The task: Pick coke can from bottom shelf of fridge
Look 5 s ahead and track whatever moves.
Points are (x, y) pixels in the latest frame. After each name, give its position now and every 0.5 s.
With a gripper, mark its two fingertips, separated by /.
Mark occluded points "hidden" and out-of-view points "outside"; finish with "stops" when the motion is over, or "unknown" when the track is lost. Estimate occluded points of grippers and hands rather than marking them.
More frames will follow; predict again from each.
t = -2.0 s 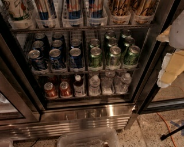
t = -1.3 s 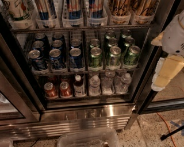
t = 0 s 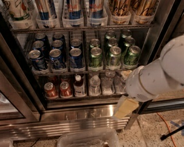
robot gripper: (114, 118)/(121, 72) (106, 122)/(117, 78) (98, 126)/(112, 84) (92, 128)/(108, 88) (89, 128)/(107, 89) (84, 126)/(105, 89) (78, 124)/(101, 89) (71, 123)/(97, 91) (66, 122)/(92, 92) (61, 122)/(86, 93) (61, 122)/(85, 94)

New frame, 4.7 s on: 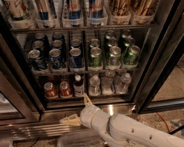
robot gripper: (60, 122)/(85, 93) (61, 122)/(85, 94) (60, 123)/(84, 96) (59, 125)/(83, 99) (58, 127)/(82, 101) (58, 126)/(82, 101) (59, 122)/(83, 99) (61, 119)/(84, 97) (63, 115)/(81, 98) (65, 111)/(78, 99) (64, 112)/(78, 99)

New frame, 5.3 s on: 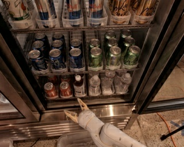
robot gripper: (64, 111)/(78, 98) (63, 108)/(78, 95) (63, 105)/(77, 93) (62, 103)/(75, 90) (60, 101)/(73, 89) (58, 99)/(71, 87) (56, 98)/(71, 86) (55, 98)/(71, 85) (55, 96)/(70, 85) (55, 94)/(70, 84) (55, 93)/(70, 83)

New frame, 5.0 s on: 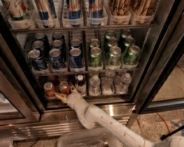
red coke can: (65, 89) (65, 90) (65, 90) (65, 90) (64, 89) (64, 89) (63, 89) (64, 92) (66, 96) (66, 99) (68, 99)
robot gripper: (55, 93)/(70, 83) (56, 92)/(70, 83) (57, 92)/(69, 84) (58, 91)/(69, 84) (57, 91)/(68, 82) (56, 91)/(67, 81) (56, 93)/(66, 81) (57, 97)/(67, 84) (59, 101)/(68, 88) (60, 104)/(68, 91) (61, 106)/(70, 91)

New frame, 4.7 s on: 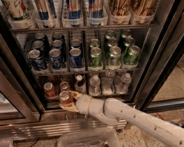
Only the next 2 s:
red coke can: (66, 99) (68, 100) (72, 99) (76, 100) (79, 103)
robot gripper: (60, 105)/(69, 91) (62, 106)/(71, 91) (65, 106)/(74, 91) (69, 107)/(78, 92) (71, 110)/(81, 94)

